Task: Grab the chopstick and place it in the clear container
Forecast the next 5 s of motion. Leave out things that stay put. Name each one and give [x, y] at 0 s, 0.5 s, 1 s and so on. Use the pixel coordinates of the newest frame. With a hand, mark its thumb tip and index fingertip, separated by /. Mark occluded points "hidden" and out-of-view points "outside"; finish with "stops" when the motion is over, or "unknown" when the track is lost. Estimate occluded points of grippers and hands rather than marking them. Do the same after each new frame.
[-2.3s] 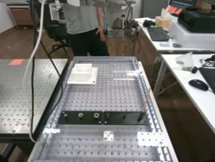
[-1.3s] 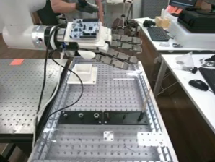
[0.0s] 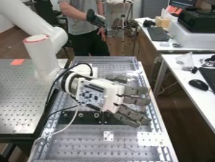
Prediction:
white and grey robot hand: [130, 79]/[148, 90] [137, 89]/[157, 99] [141, 91]/[155, 97] [143, 91]/[154, 96] [145, 91]/[154, 95] [147, 91]/[154, 95] [147, 92]/[151, 94] [146, 93]/[149, 93] [146, 94]/[149, 94] [145, 94]/[151, 95] [145, 95]/[153, 95]
human hand in black glove on the left: [104, 19]/[106, 24] [107, 21]/[109, 25] [109, 21]/[110, 25] [110, 22]/[111, 25] stops

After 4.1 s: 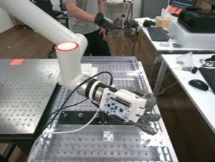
white and grey robot hand: [146, 94]/[149, 94] [145, 94]/[151, 95] [145, 95]/[154, 96] [144, 95]/[156, 96] [145, 95]/[156, 96] [145, 95]/[157, 98] [145, 95]/[156, 98] [146, 94]/[154, 98] [146, 94]/[152, 98] [146, 96]/[150, 98] [146, 97]/[149, 98]

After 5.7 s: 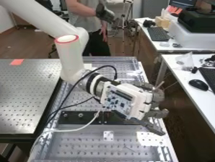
wooden chopstick: [151, 93] [163, 85] [145, 65] [131, 41] [121, 33] [129, 45] [128, 55] [128, 63] [127, 67] [126, 69] [126, 70]
white and grey robot hand: [154, 88]/[157, 90] [157, 75]/[161, 77] [139, 45]/[142, 45] [126, 27]/[130, 25] [119, 25]/[123, 26] [129, 38]/[134, 40] [130, 51]/[134, 52] [131, 61]/[135, 63] [132, 65]/[136, 67] [132, 68]/[136, 69] [133, 68]/[136, 70]
human hand in black glove on the left: [114, 14]/[115, 17] [110, 5]/[112, 8] outside outside outside outside outside outside outside outside outside

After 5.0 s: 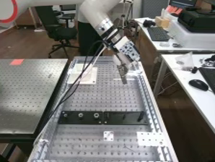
white and grey robot hand: [133, 68]/[136, 70] [132, 69]/[136, 70] [130, 68]/[136, 70] [129, 66]/[136, 70] [128, 62]/[137, 68] [130, 53]/[141, 61] [139, 33]/[156, 39] [143, 20]/[162, 20] [146, 18]/[168, 12] [155, 21]/[179, 11] [162, 23]/[189, 12]

